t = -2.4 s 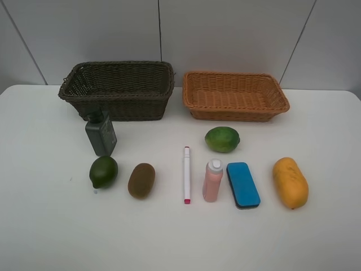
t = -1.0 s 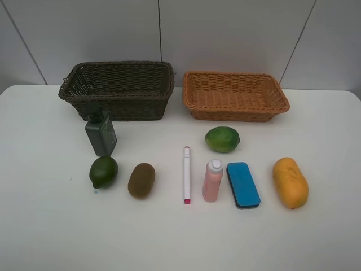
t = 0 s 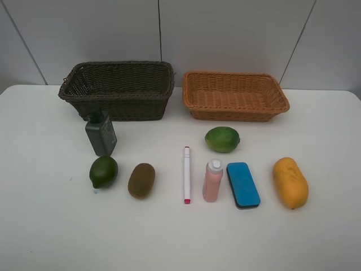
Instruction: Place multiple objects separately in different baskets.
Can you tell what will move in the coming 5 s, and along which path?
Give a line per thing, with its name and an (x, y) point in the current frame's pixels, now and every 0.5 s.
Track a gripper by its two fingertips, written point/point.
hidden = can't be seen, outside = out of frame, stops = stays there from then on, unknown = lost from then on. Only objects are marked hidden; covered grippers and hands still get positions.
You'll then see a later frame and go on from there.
black robot gripper: outside outside outside outside (285, 177)/(322, 174) (276, 182)/(311, 181) (273, 189)/(307, 187) (271, 187)/(304, 185) (269, 195)/(303, 193) (269, 193)/(302, 191) (269, 192)/(301, 189)

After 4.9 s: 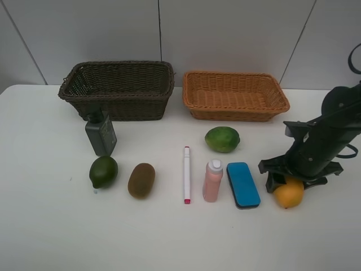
yellow mango: (288, 184) (287, 143) (287, 82) (283, 74) (274, 88) (268, 94) (267, 94) (269, 92) (260, 97) stops
black robot gripper: (269, 192)/(301, 189) (268, 150)/(301, 146) (268, 88)/(301, 83) (265, 78)/(295, 75) (258, 89)/(285, 87) (254, 96)/(279, 94) (253, 95)/(279, 93) (254, 93)/(280, 90) (251, 90)/(280, 90) (256, 85)/(287, 84) (267, 75)/(304, 75)

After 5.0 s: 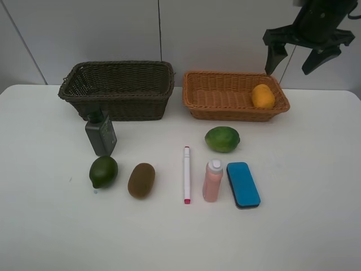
black robot gripper: (268, 74)/(305, 74) (262, 94)/(302, 97) (252, 139)/(293, 142) (234, 166)/(274, 168) (226, 181)/(265, 181) (222, 188)/(260, 188) (221, 188)/(259, 189) (229, 172)/(268, 174) (244, 147)/(285, 150) (226, 135)/(268, 138) (201, 163)/(245, 161)

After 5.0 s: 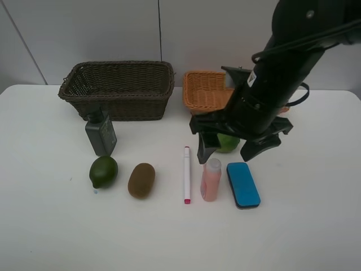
pink bottle with white cap: (211, 180) (211, 180) (211, 180) (211, 181) (210, 182) (212, 181) (214, 150) (198, 106) (183, 62) (161, 57) (148, 66)
black robot gripper: (201, 163)/(245, 161) (191, 177)/(232, 175) (189, 184)/(229, 182) (192, 186)/(226, 184) (199, 187)/(221, 185) (204, 185)/(222, 183) (206, 155)/(225, 153) (191, 110)/(210, 108) (176, 64)/(194, 64) (156, 61)/(173, 60) (143, 71)/(158, 69)

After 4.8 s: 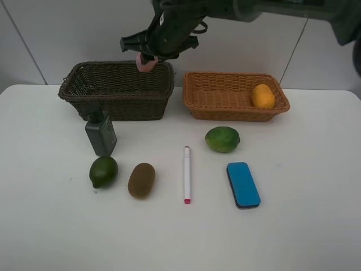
pink bottle with white cap: (148, 59) (147, 77) (148, 84) (149, 89) (150, 94) stops
black robot gripper: (143, 64)/(159, 62) (142, 81)/(157, 79) (141, 84)/(159, 83) (139, 84)/(163, 83) (137, 85)/(166, 83) (148, 76)/(181, 73) (163, 65)/(200, 59) (179, 70)/(219, 64) (196, 90)/(239, 86) (214, 122)/(259, 118) (219, 152)/(261, 149)

